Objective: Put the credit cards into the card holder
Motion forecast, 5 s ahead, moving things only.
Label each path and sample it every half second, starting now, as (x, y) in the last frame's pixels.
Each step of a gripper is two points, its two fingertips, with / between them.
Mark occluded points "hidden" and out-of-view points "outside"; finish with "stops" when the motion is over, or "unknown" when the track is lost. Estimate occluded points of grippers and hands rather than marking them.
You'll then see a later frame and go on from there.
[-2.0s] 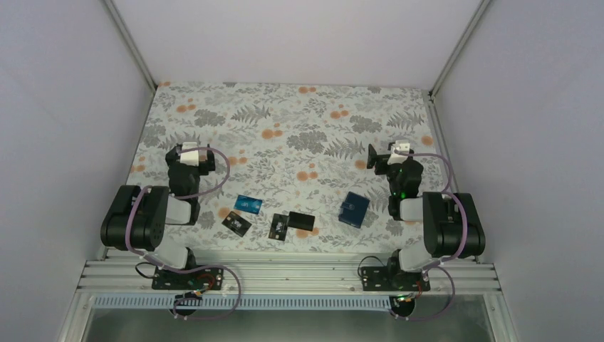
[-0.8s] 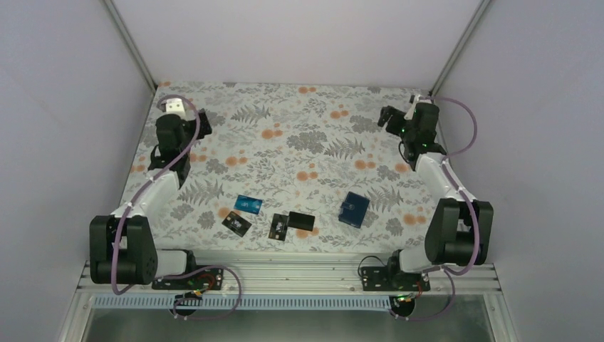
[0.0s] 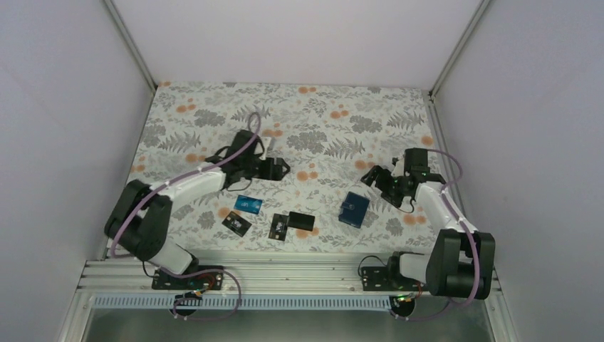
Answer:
dark blue card holder: (354, 210) (352, 205) (345, 187) (338, 168) (326, 153) (309, 142) (311, 144) (315, 143) (316, 130) (320, 133) (321, 137)
robot's left gripper: (270, 167)/(290, 169) (312, 176)/(329, 181) (314, 177)/(330, 182) (313, 168)/(328, 172) (293, 136)/(306, 138) (301, 136)/(305, 138) (305, 138)/(306, 139) (311, 138)/(311, 139) (308, 118)/(316, 128) (290, 117)/(310, 127) (301, 132)/(321, 142)
robot's right gripper: (362, 179)/(382, 195) (352, 209)/(366, 220) (356, 215)/(358, 216) (349, 190)/(350, 190) (333, 152)/(333, 152) (318, 150)/(318, 149) (315, 151)/(319, 146) (317, 160)/(316, 155) (313, 148)/(313, 147) (317, 148)/(318, 148) (316, 151)/(318, 151)

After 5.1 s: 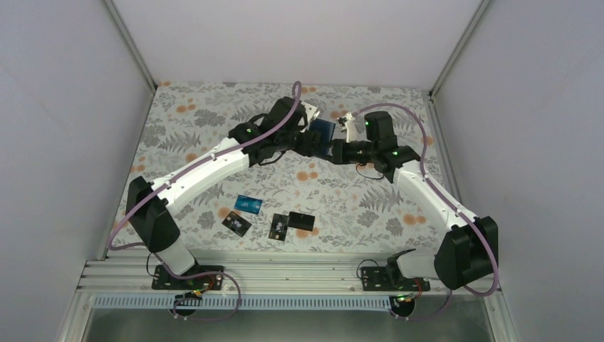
dark blue card holder: (321, 138) (318, 139) (315, 139) (312, 140) (311, 140) (309, 151) (301, 167) (294, 176) stops
robot's left gripper: (302, 130)/(322, 139) (288, 131)/(307, 139) (263, 129)/(283, 135) (292, 136)/(308, 143) (289, 135)/(296, 137) (293, 138)/(294, 138) (284, 169)/(284, 169) stops
robot's right gripper: (316, 151)/(318, 151) (318, 153)/(319, 153) (315, 153)/(317, 153) (310, 153)/(311, 153) (309, 153)/(311, 153) (309, 157)/(310, 157) (304, 185)/(310, 186) (306, 187)/(317, 188) (297, 169)/(310, 170) (296, 173)/(309, 173) (309, 179)/(317, 179)

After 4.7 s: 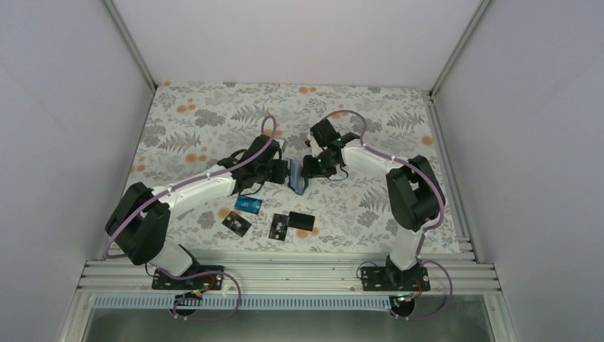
dark blue card holder: (297, 177) (297, 181) (297, 185) (297, 187) (301, 186) (302, 186) (304, 186) stops
robot's left gripper: (285, 168)/(285, 168) (281, 169)/(281, 169) (264, 184)/(265, 184) (263, 181)/(265, 181) (260, 169)/(271, 171) (267, 200)/(279, 204) (271, 215)/(283, 218) (273, 209)/(283, 211) (274, 210)/(282, 212) (274, 222)/(283, 224) (276, 236)/(285, 238)
robot's right gripper: (302, 175)/(311, 175) (316, 186)/(321, 185) (316, 189)/(320, 189) (319, 185)/(330, 185) (318, 181)/(328, 180) (307, 216)/(317, 214) (303, 228)/(314, 227) (307, 228)/(317, 227) (308, 229)/(318, 228) (305, 229)/(315, 229) (305, 239)/(316, 241)

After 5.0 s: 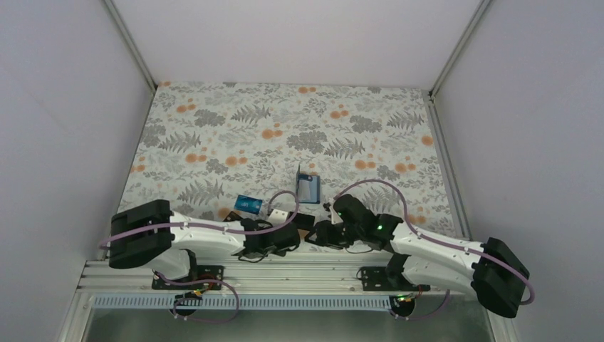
black VIP card: (285, 232) (287, 233) (287, 233) (290, 245) (290, 246) (290, 246) (290, 246) (290, 246) (288, 244) (308, 211) (330, 195)
robot's left gripper: (275, 236)/(283, 238) (272, 217)/(281, 218) (276, 215)/(284, 217) (280, 228)/(288, 230) (276, 230)/(284, 232) (280, 230)/(289, 233) (277, 232)/(284, 234) (280, 232)/(287, 234) (281, 232)/(288, 234) (274, 221)/(281, 223) (301, 181)/(315, 185)
robot's right gripper: (305, 239)/(316, 241) (306, 231)/(316, 234) (305, 234)/(317, 238) (307, 247)/(320, 251) (302, 256)/(315, 261) (297, 255)/(309, 260) (293, 256)/(303, 260) (291, 257)/(299, 260) (293, 257)/(295, 258) (293, 239)/(294, 239) (329, 208)/(330, 209)

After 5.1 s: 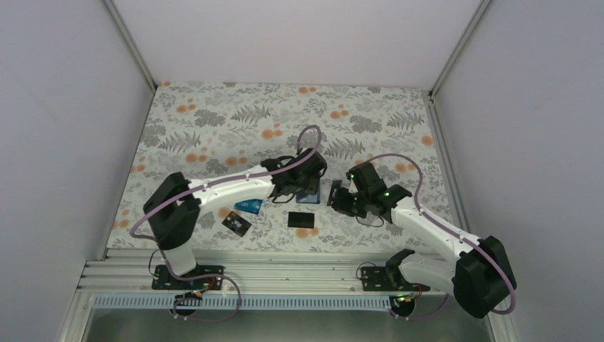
dark blue card holder: (308, 186) (308, 187) (306, 189) (301, 189) (300, 188) (296, 189) (291, 191) (288, 192) stops
black VIP card: (334, 193) (335, 188) (327, 179) (319, 181) (312, 182) (300, 183) (291, 183) stops
robot's left gripper: (301, 177)/(316, 181) (303, 180)/(319, 185) (299, 189)/(306, 191) (291, 189)/(293, 189) (287, 193)/(289, 193) (288, 197)/(289, 197) (276, 200)/(285, 200) (299, 170)/(308, 169) (296, 174)/(304, 173) (278, 186)/(289, 185) (281, 185)/(290, 184)
robot's right gripper: (333, 205)/(334, 205) (335, 199)/(335, 200) (327, 191)/(328, 191) (319, 191)/(319, 191) (314, 194)/(315, 195) (299, 192)/(300, 192) (294, 194)/(295, 195) stops

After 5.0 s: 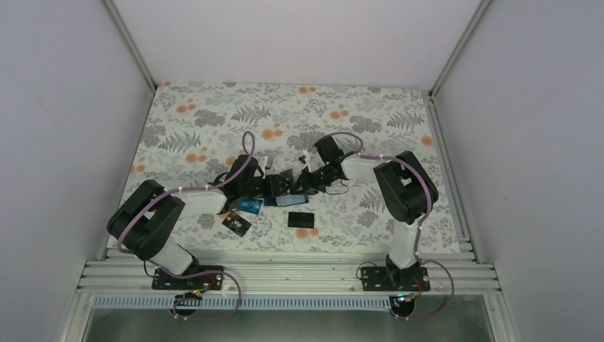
black VIP card: (287, 182) (286, 180) (285, 178) (285, 179) (286, 180) (286, 184) (283, 185) (278, 187) stops
robot's left gripper: (281, 185)/(290, 184) (277, 185)/(285, 184) (278, 184)/(284, 183) (279, 183)/(283, 182) (281, 180)/(281, 180) (281, 185)/(281, 185) (279, 183)/(279, 183) (275, 186)/(275, 186) stops

